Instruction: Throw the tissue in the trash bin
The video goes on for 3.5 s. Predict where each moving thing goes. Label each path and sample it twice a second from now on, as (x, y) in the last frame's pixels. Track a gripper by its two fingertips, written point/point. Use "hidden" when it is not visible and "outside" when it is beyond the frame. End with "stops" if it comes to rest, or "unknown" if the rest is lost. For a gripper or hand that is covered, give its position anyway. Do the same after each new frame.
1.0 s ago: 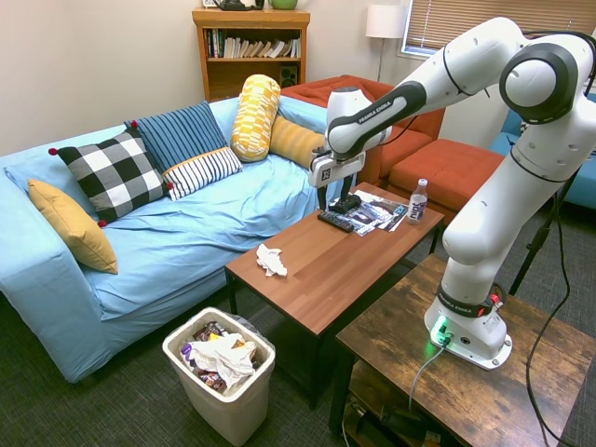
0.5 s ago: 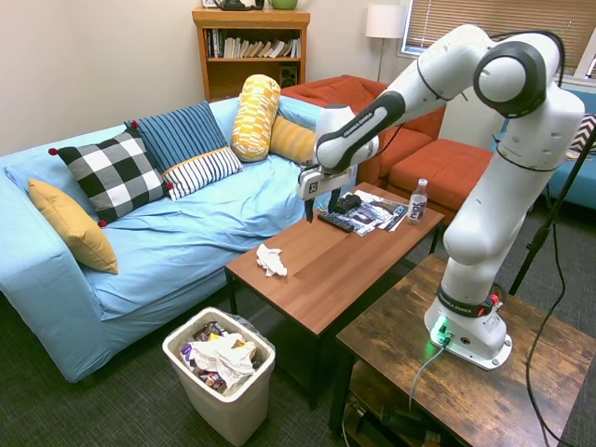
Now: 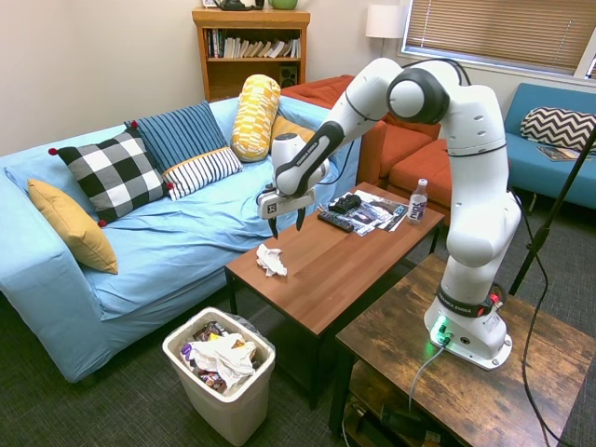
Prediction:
crumpled white tissue: (271, 261) (271, 261) (271, 261) (272, 260) (274, 259) (269, 255) (248, 277) (240, 315)
robot gripper: (277, 239)/(299, 231) (262, 254)/(284, 246) (260, 265)/(280, 257) (263, 265)/(278, 257) (266, 261)/(274, 256) (260, 255)/(264, 252) (237, 275)/(241, 273) (227, 316)/(231, 312)

